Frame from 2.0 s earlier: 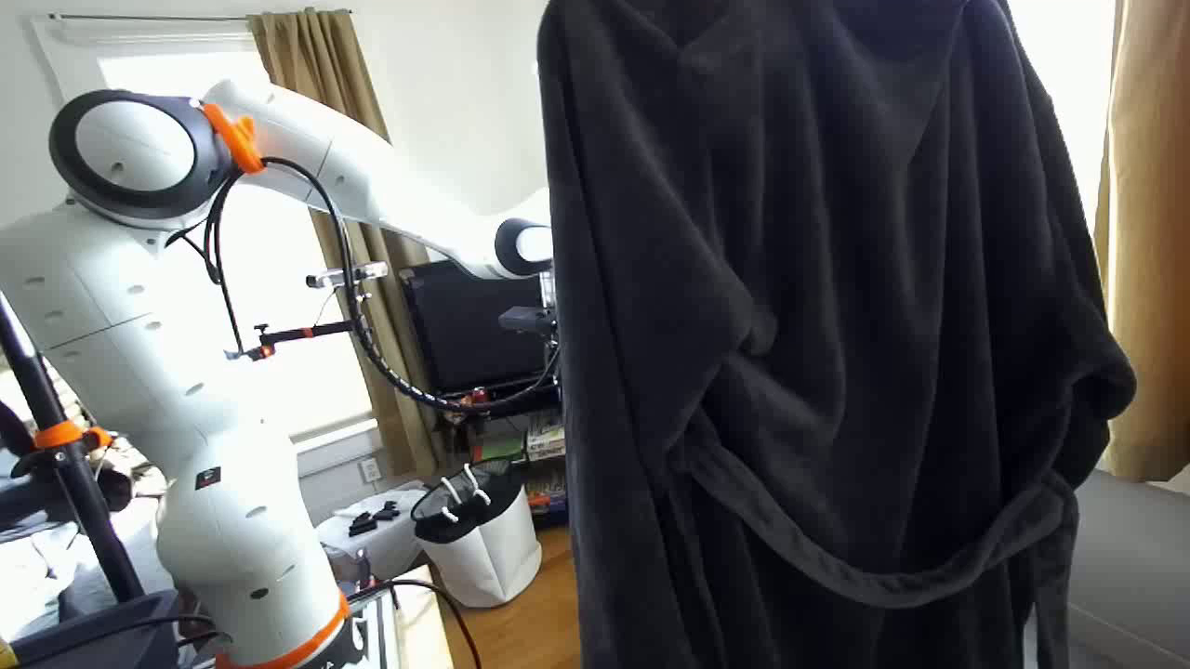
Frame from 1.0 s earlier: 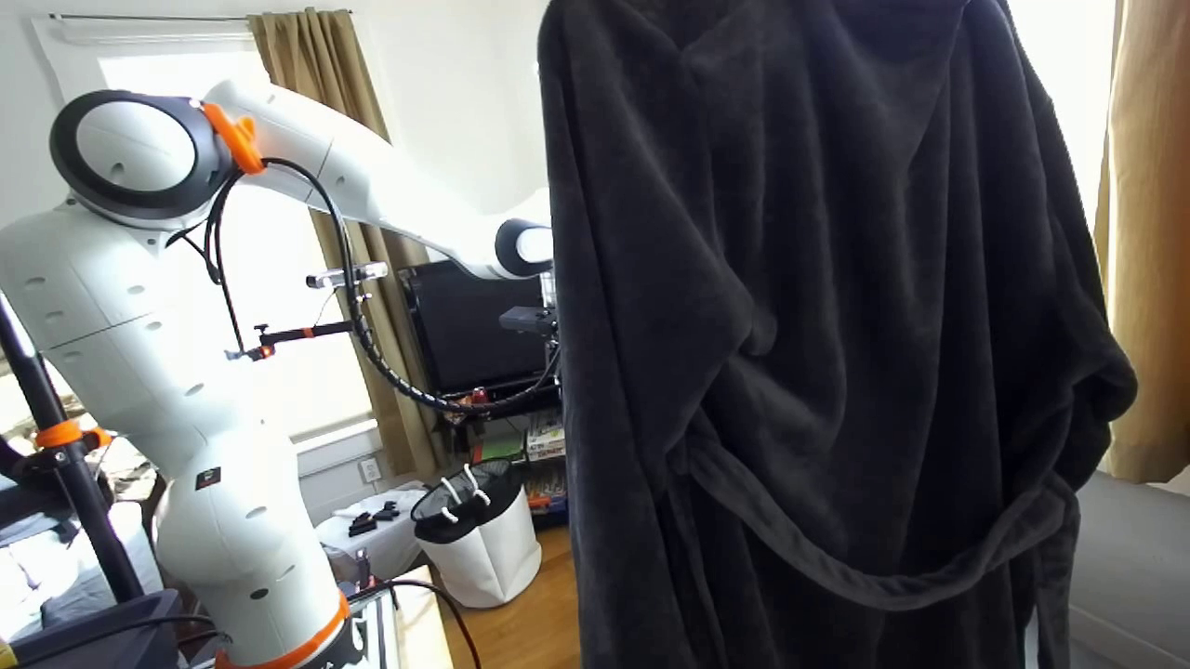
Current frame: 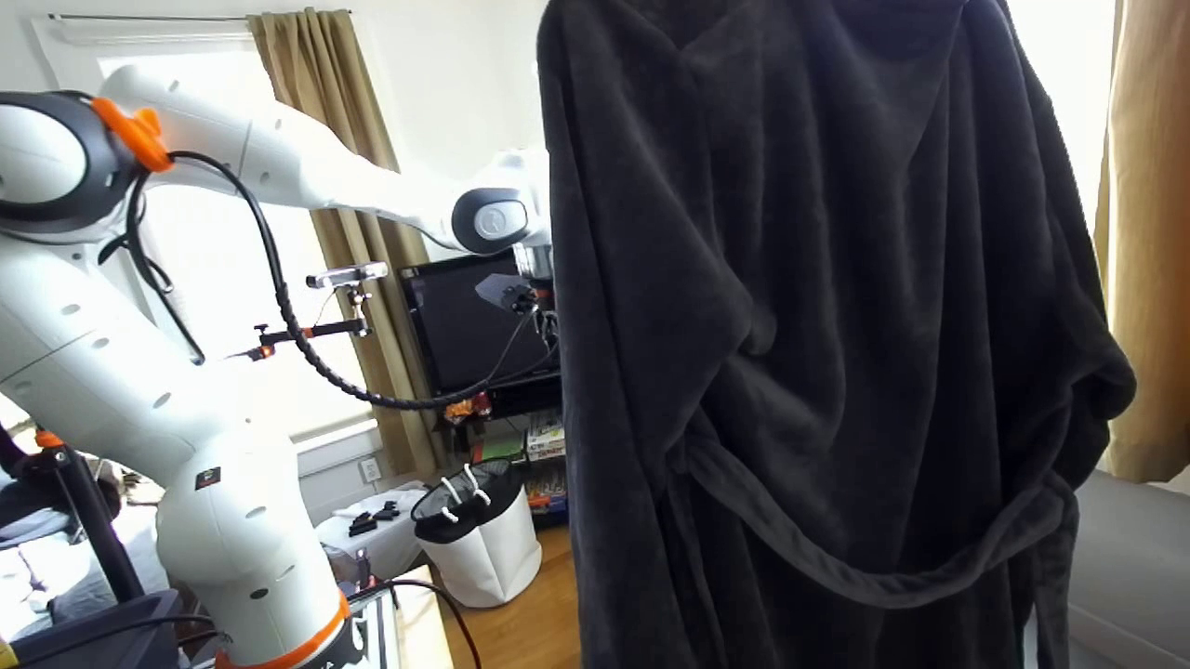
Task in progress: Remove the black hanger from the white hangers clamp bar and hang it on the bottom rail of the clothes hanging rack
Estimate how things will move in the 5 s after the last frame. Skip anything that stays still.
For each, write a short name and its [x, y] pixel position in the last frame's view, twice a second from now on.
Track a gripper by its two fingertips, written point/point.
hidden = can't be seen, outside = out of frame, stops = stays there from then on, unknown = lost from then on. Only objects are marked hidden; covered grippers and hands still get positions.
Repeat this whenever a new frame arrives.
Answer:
gripper: [583, 375]/[558, 361] [582, 375]/[557, 361] [576, 376]/[551, 361] [534, 363]/[513, 345] [500, 320]/[480, 304] [511, 292]/[492, 281] [568, 253]/[536, 261] [601, 283]/[554, 293] [604, 331]/[565, 330] [561, 325]/[552, 324] [537, 304]/[534, 303]

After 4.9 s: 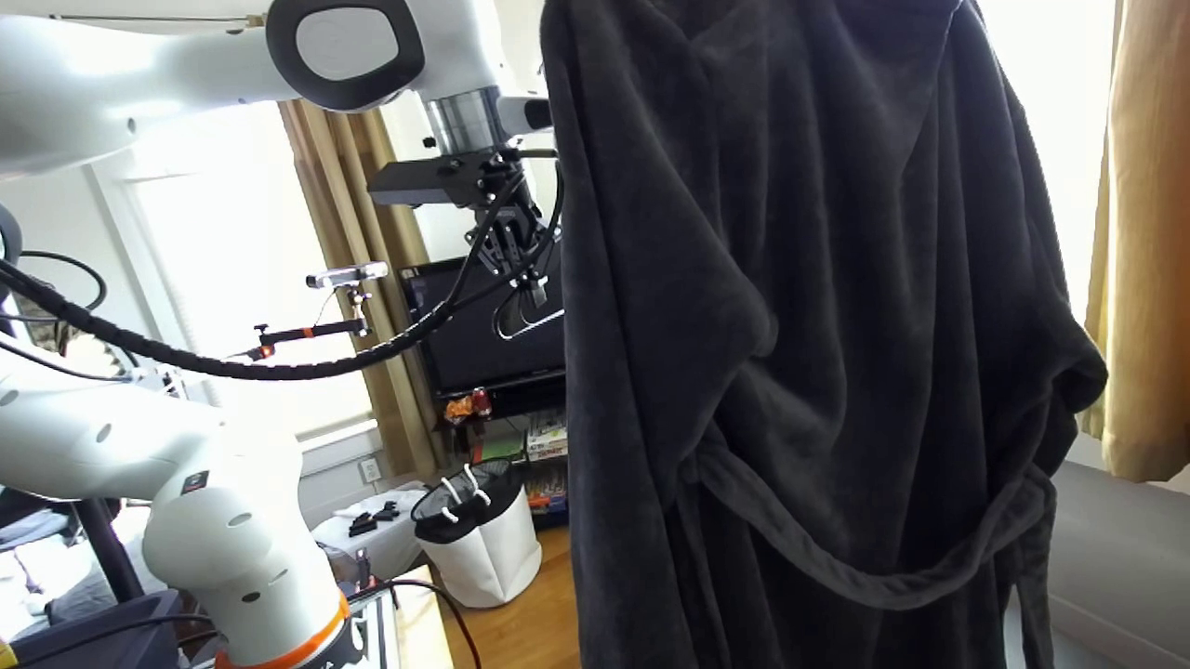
black hanger: [591, 279] [578, 243] [569, 226] [569, 250] [564, 314] [558, 389] [536, 485] [552, 514] [609, 541] [644, 553] [661, 598]
dark grey bathrobe: [807, 353] [807, 353] [815, 353] [816, 353] [820, 353] [825, 353] [826, 353] [827, 353] [836, 353] [833, 353] [826, 350]
white hanger: hidden [598, 67] [595, 74] [592, 71] hidden hidden hidden [606, 41] [597, 54] [582, 62] [589, 72]
gripper: [539, 308]/[536, 308] [525, 270]/[522, 270] [521, 255]/[518, 255] [526, 267]/[524, 267] [506, 363]/[504, 363] [498, 404]/[496, 403] [457, 479]/[455, 477] [503, 519]/[502, 517] [557, 539]/[556, 536] [594, 541]/[594, 538] [609, 588]/[608, 586]

